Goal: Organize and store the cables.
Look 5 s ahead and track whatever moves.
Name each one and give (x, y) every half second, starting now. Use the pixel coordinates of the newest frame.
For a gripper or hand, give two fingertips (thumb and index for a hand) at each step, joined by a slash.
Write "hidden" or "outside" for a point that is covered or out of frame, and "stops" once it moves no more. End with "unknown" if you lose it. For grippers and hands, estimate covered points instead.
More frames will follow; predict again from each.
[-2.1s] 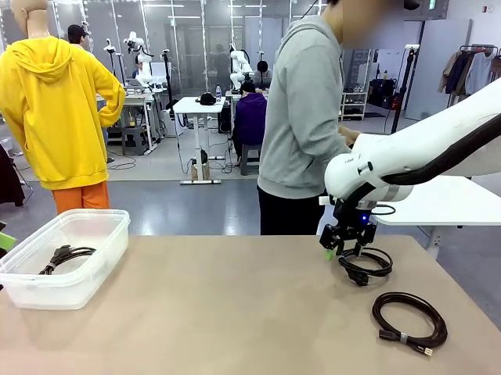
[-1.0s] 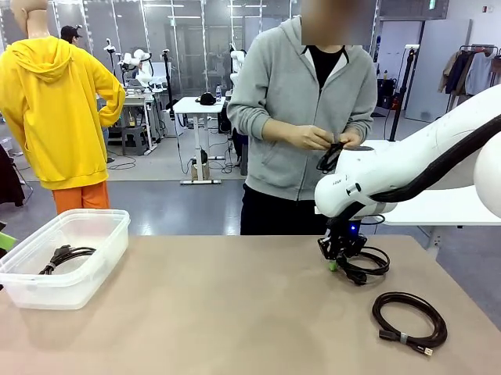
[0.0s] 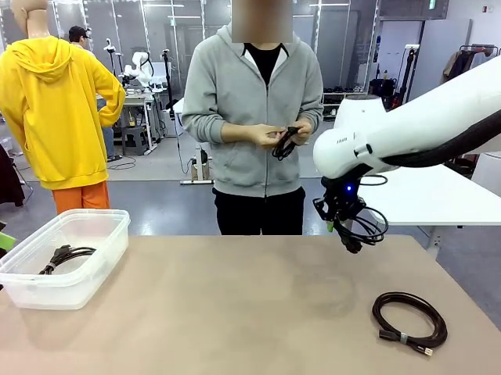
coiled black power cable: (361, 229) (341, 229) (283, 256) (265, 271) (262, 277) stops
coiled black USB cable: (286, 143) (250, 129) (243, 129) (258, 133) (272, 138) (291, 138) (298, 138) (299, 138) (296, 136) (291, 131) (288, 131)
hand on the left: (283, 129)/(280, 135) (246, 116)/(250, 123) (240, 117)/(245, 122) (255, 120)/(257, 126) (270, 121)/(270, 126) (290, 122)/(297, 126) (301, 116)/(305, 121) (302, 116)/(306, 122) (300, 114)/(304, 121) (295, 110)/(299, 115) (292, 110)/(297, 116)
hand on the right: (294, 124)/(294, 131) (252, 109)/(250, 116) (253, 111)/(248, 117) (267, 116)/(266, 123) (283, 120)/(283, 127) (298, 122)/(296, 129) (308, 117)/(306, 123) (309, 116)/(306, 123) (307, 116)/(303, 122) (302, 114)/(298, 118) (300, 115)/(296, 121)
robot's left gripper: (10, 245)/(3, 229) (10, 245)/(3, 229) (11, 245)/(3, 229) (11, 245)/(3, 229) (11, 245)/(3, 229) (11, 245)/(3, 229) (10, 245)/(3, 229) (10, 245)/(3, 229) (10, 245)/(3, 229) (10, 245)/(3, 229) (50, 244)/(43, 227)
robot's right gripper: (335, 232)/(330, 232) (314, 229)/(308, 229) (263, 256)/(257, 256) (242, 272)/(236, 272) (254, 272)/(226, 271) (263, 256)/(232, 254) (320, 223)/(286, 225) (414, 214)/(390, 218) (493, 237)/(484, 251) outside outside

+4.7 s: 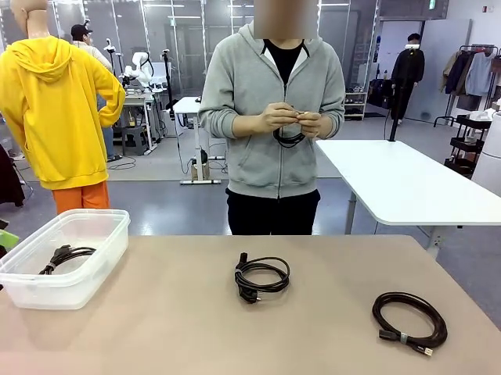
coiled black USB cable: (290, 130) (287, 131) (287, 130) (287, 132) (288, 133) (290, 135) (293, 138) (298, 143) (304, 158) (324, 173) (329, 181)
hand on the left: (294, 109)/(298, 114) (291, 111)/(296, 117) (290, 112)/(294, 117) (290, 113)/(294, 118) (290, 113)/(293, 118) (291, 116)/(293, 120) (295, 122)/(299, 127) (300, 132)/(303, 139) (302, 152)/(300, 161) (316, 170)/(311, 179) (318, 179)/(312, 187)
hand on the right: (301, 113)/(297, 117) (299, 116)/(295, 123) (298, 114)/(294, 120) (298, 114)/(293, 121) (298, 114)/(292, 122) (298, 114)/(292, 123) (303, 120)/(298, 128) (308, 131)/(303, 139) (311, 154)/(311, 162) (331, 171)/(336, 180) (335, 182)/(342, 190)
robot's left gripper: (14, 244)/(6, 228) (86, 253)/(79, 234) (181, 266)/(169, 247) (219, 278)/(204, 258) (234, 270)/(215, 255) (242, 265)/(221, 251) (252, 252)/(222, 246) (249, 257)/(217, 255) (251, 266)/(220, 266) (252, 279)/(221, 279) (245, 283)/(224, 282)

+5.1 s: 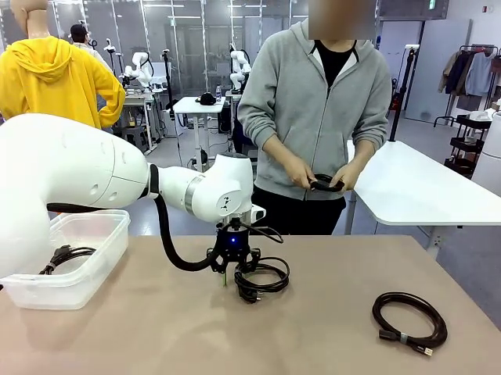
coiled black power cable: (262, 277) (260, 276) (262, 239) (236, 221) (174, 203) (99, 202) (72, 213) (74, 231) (72, 249) (70, 257) (70, 257)
coiled black USB cable: (326, 183) (327, 211) (332, 244) (311, 283) (305, 291) stops
hand on the left: (315, 180)/(309, 188) (292, 209)/(287, 220) (237, 207)/(232, 219) (220, 211)/(216, 223) (222, 230)/(216, 240) (233, 236)/(228, 246) (219, 235)/(215, 246) (238, 227)/(234, 235) (242, 222)/(239, 230) (228, 221)/(225, 228) (209, 223)/(206, 231)
hand on the right: (332, 184)/(340, 191) (329, 200)/(337, 208) (320, 226)/(330, 233) (302, 250)/(302, 262) (312, 228)/(313, 237) (315, 209)/(315, 218) (307, 227)/(310, 235) (323, 224)/(325, 232) (328, 225)/(328, 234) (318, 227)/(319, 235) (299, 227)/(301, 235)
robot's left gripper: (242, 284)/(228, 283) (240, 284)/(233, 283) (245, 251)/(238, 251) (223, 224)/(216, 224) (161, 204)/(155, 204) (87, 204)/(82, 204) (59, 214)/(54, 213) (67, 225)/(63, 224) (64, 248)/(52, 245) (67, 245)/(46, 238) (70, 241)/(46, 233)

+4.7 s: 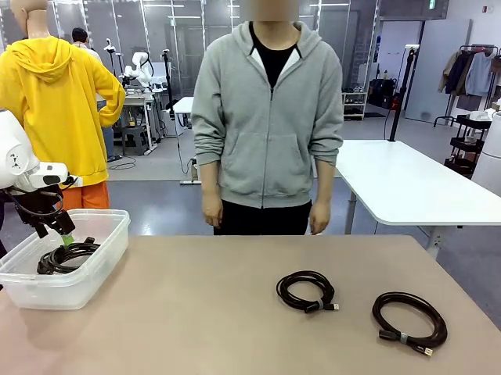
hand on the left: (220, 221)/(218, 228) (202, 225)/(199, 232) (184, 229)/(180, 237) (198, 228)/(195, 236) (205, 227)/(202, 235) stops
hand on the right: (312, 227)/(313, 234) (291, 227)/(293, 235) (271, 227)/(273, 235) (281, 227)/(283, 235) (286, 227)/(288, 235) stops
robot's left gripper: (69, 244)/(47, 236) (70, 242)/(46, 234) (70, 243)/(46, 236) (70, 243)/(46, 235) (70, 243)/(47, 235) (56, 224)/(38, 213) outside outside outside stops
robot's right gripper: outside outside outside outside outside outside (469, 247)/(487, 272) (390, 253)/(419, 281) (340, 264)/(366, 292) (314, 281)/(332, 310) (310, 289)/(324, 315)

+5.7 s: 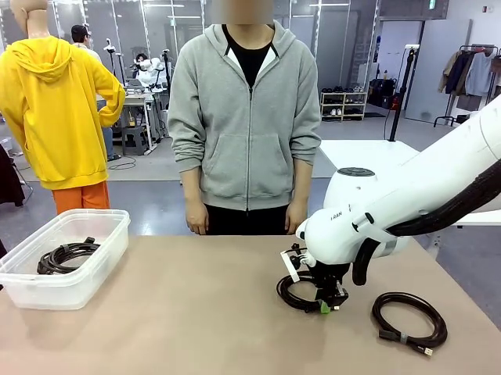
coiled black USB cable: (305, 291) (304, 283) (289, 260) (256, 261) (236, 278) (230, 292) (227, 297) stops
robot's left gripper: outside outside outside outside outside outside outside (30, 246)/(42, 220) (124, 257)/(131, 234) (193, 279)/(195, 254) (226, 302)/(221, 277)
robot's right gripper: (320, 306)/(320, 307) (313, 302)/(315, 306) (299, 264)/(301, 269) (254, 273)/(254, 277) (225, 292)/(224, 297) (226, 298)/(221, 314) (229, 277)/(219, 302) (266, 243)/(252, 263) (361, 218)/(350, 233) (455, 226)/(465, 248) outside

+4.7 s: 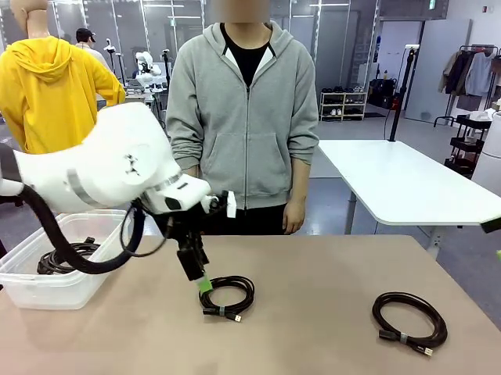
coiled black USB cable: (227, 297) (227, 297) (227, 297) (227, 297) (227, 297) (227, 297) (223, 294) (221, 280) (218, 265) (216, 249) (158, 221)
robot's left gripper: (207, 289)/(207, 265) (231, 309)/(225, 284) (231, 304)/(226, 280) (225, 320)/(227, 293) (219, 328)/(225, 301) (222, 319)/(223, 315) (224, 317)/(225, 311) (220, 288)/(221, 284) (220, 270)/(221, 265) (218, 270)/(219, 266) (158, 241)/(160, 237)
robot's right gripper: (483, 230)/(499, 256) outside stops

